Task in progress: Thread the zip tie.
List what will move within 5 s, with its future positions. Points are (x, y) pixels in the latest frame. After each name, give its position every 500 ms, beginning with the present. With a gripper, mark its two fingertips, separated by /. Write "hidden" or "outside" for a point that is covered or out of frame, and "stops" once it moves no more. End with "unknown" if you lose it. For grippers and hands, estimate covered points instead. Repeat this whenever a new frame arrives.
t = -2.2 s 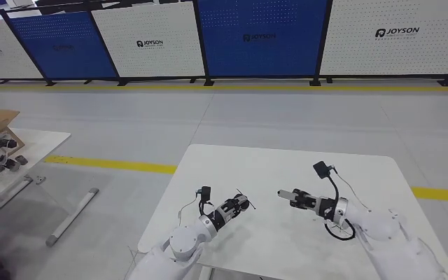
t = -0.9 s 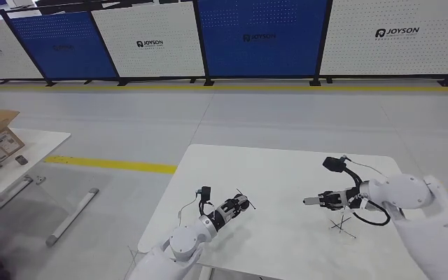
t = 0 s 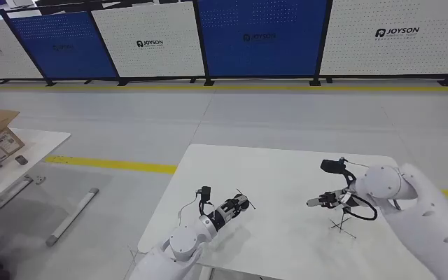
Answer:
black zip tie: (342, 222) (342, 222) (342, 222) (342, 222) (342, 222) (342, 222) (342, 222) (341, 218) (340, 214) (339, 211) (340, 210)
robot's right gripper: (306, 203)/(342, 207) (314, 208)/(350, 213) (321, 214)/(355, 219) (320, 210)/(357, 218) (330, 212)/(353, 219) (331, 214)/(352, 221) (332, 215)/(347, 220) (332, 215)/(346, 220) (338, 216)/(338, 216) (338, 209)/(338, 209) (339, 209)/(340, 209)

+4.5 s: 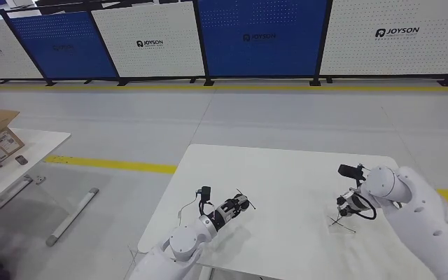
black zip tie: (246, 199) (246, 199) (246, 199) (246, 199) (246, 199) (246, 199) (251, 193) (254, 188) (250, 185) stops
black zip tie: (339, 211) (340, 210) (341, 209) (340, 204) (339, 200) (338, 196) (335, 197) (333, 198) (332, 198) (325, 197) (304, 196)
robot's left gripper: (247, 196)/(247, 196) (247, 196)/(247, 196) (247, 196)/(247, 196) (247, 196)/(247, 196) (247, 196)/(247, 196) (247, 196)/(247, 196) (247, 194)/(247, 194) (255, 186)/(255, 186) (249, 183)/(249, 183) stops
robot's right gripper: (338, 209)/(338, 209) (339, 209)/(340, 209) (339, 209)/(340, 209) (341, 191)/(341, 191) (340, 192)/(341, 192) (336, 194)/(336, 194) (330, 195)/(331, 195) (330, 195)/(331, 195) (330, 195)/(331, 195) (321, 193)/(322, 193) (302, 194)/(302, 194)

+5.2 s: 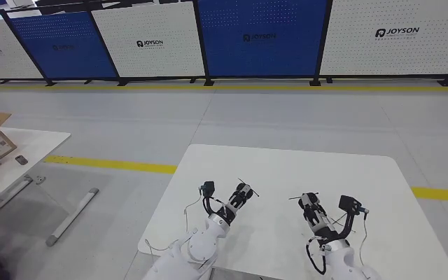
black zip tie: (304, 196) (299, 199) (296, 200) (304, 200) (308, 201) (309, 201) (301, 203) (292, 204) (288, 203) (283, 209) (282, 208)
robot's right gripper: (302, 194)/(302, 194) (297, 197)/(297, 197) (295, 197)/(295, 198) (301, 197)/(301, 197) (307, 199)/(307, 199) (307, 199)/(307, 199) (296, 203)/(296, 204) (288, 199)/(288, 200) (287, 198)/(287, 199) (283, 207)/(283, 207) (285, 204)/(285, 204)

